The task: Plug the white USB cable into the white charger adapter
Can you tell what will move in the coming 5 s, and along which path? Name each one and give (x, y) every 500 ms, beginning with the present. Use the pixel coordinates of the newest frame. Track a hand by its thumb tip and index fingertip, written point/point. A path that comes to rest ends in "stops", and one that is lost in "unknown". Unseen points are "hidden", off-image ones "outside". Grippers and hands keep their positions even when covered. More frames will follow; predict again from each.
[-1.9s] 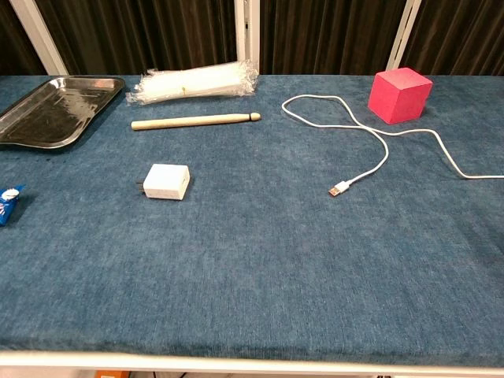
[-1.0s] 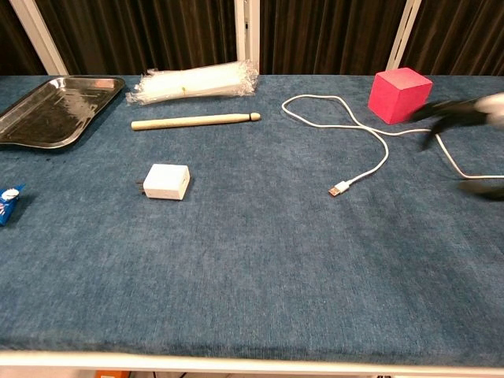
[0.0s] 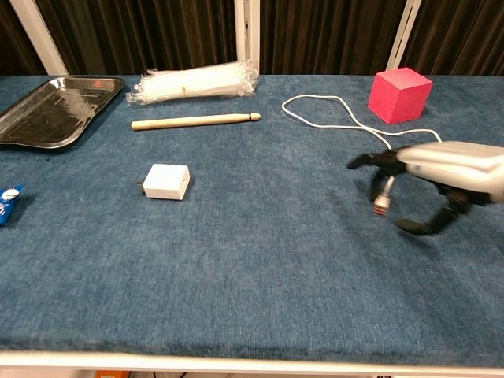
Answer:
left robot hand: outside outside outside outside outside outside outside outside (72, 190)/(106, 136) (146, 191)/(168, 153) (156, 195)/(180, 164)
right robot hand: (397, 224)/(373, 200) (443, 207)/(405, 179) (427, 210)/(395, 189) (406, 207)/(384, 193) (395, 203)/(384, 195) (393, 206)/(381, 197) (391, 198)/(380, 191) (386, 170)/(375, 163) (378, 133)/(368, 124) (381, 113)/(372, 105) (392, 117)/(383, 108)

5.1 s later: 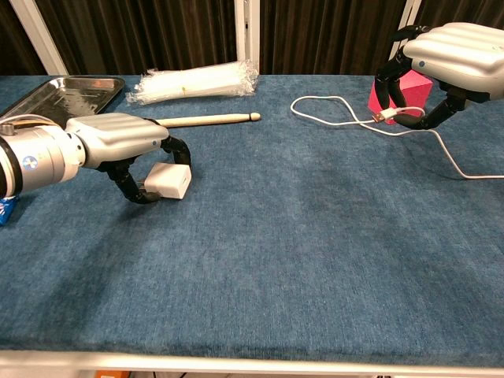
white USB cable: (383, 130) (383, 130) (373, 132) (353, 135) (344, 134) stops
white charger adapter: (167, 180) (169, 179) (174, 154) (187, 144) (198, 134) (205, 135) (206, 138) (206, 138) (207, 139) (206, 138) (208, 134)
left robot hand: (158, 196)/(182, 166) (168, 195)/(180, 163) (176, 170)/(178, 139) (191, 161)/(191, 129) (202, 152)/(200, 119) (209, 154)/(207, 120) (211, 156)/(209, 123) (210, 155)/(209, 122) (212, 156)/(211, 123) (211, 155)/(210, 122) (212, 151)/(210, 118)
right robot hand: (395, 117)/(385, 109) (392, 122)/(383, 113) (328, 140)/(320, 130) (267, 142)/(261, 132) (244, 142)/(240, 132) (242, 138)/(239, 128) (240, 139)/(237, 130) (239, 142)/(236, 133) (237, 144)/(234, 134) (238, 146)/(232, 134) (245, 145)/(238, 132)

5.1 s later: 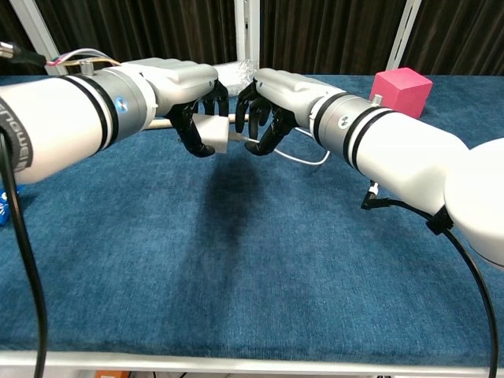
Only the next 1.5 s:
white charger adapter: (209, 133) (209, 132) (209, 134) (189, 144)
left robot hand: (213, 150)/(210, 117) (213, 150)/(212, 117) (213, 152)/(212, 118) (193, 161)/(192, 128)
right robot hand: (247, 145)/(239, 132) (244, 142)/(242, 133) (244, 143)/(241, 133) (296, 139)/(290, 115)

